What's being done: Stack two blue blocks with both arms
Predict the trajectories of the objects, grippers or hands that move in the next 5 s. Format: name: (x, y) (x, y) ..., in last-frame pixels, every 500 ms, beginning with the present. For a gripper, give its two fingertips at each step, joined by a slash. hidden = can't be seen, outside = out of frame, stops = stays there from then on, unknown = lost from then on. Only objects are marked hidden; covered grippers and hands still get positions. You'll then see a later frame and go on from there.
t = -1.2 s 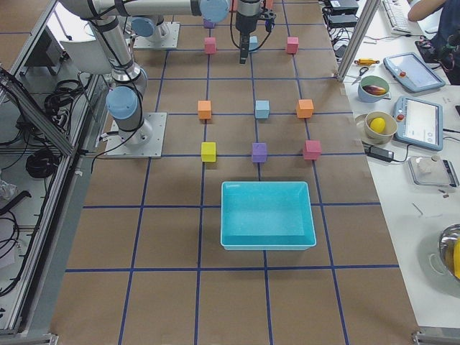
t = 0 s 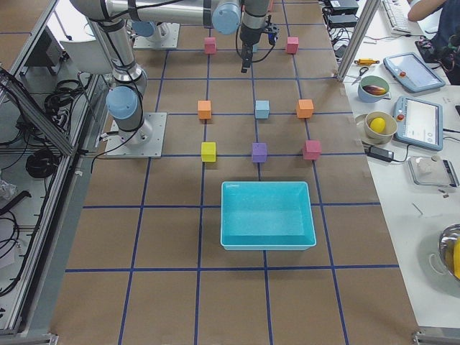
light blue block: (262, 109) (262, 109) (262, 109) (262, 107) (262, 103) (262, 99) (259, 90) (255, 80) (253, 75) stops
right gripper: (244, 73)/(246, 66) (252, 88)/(253, 81) (260, 103)/(260, 96) (263, 108)/(264, 101) (263, 104)/(263, 98) (262, 101)/(262, 96) (259, 92)/(259, 87) (255, 82)/(256, 77) (254, 77)/(255, 72) (256, 77)/(256, 71) (257, 77)/(258, 70)

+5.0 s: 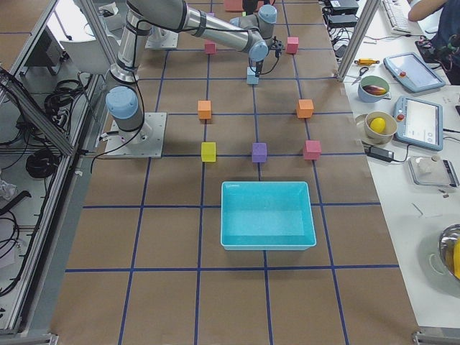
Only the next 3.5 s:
light blue block: hidden hidden (250, 54) (252, 63) stops
right gripper: (257, 77)/(258, 70) (259, 75)/(260, 68) (261, 73)/(262, 66) (260, 73)/(260, 66) (255, 72)/(256, 65) (251, 69)/(253, 63) (249, 67)/(250, 61) (248, 66)/(250, 60)
left gripper: (250, 40)/(250, 35) (250, 48)/(250, 43) (251, 57)/(251, 52) (253, 66)/(253, 61) (253, 67)/(253, 61) (253, 63)/(253, 57) (252, 54)/(252, 49) (250, 44)/(250, 39)

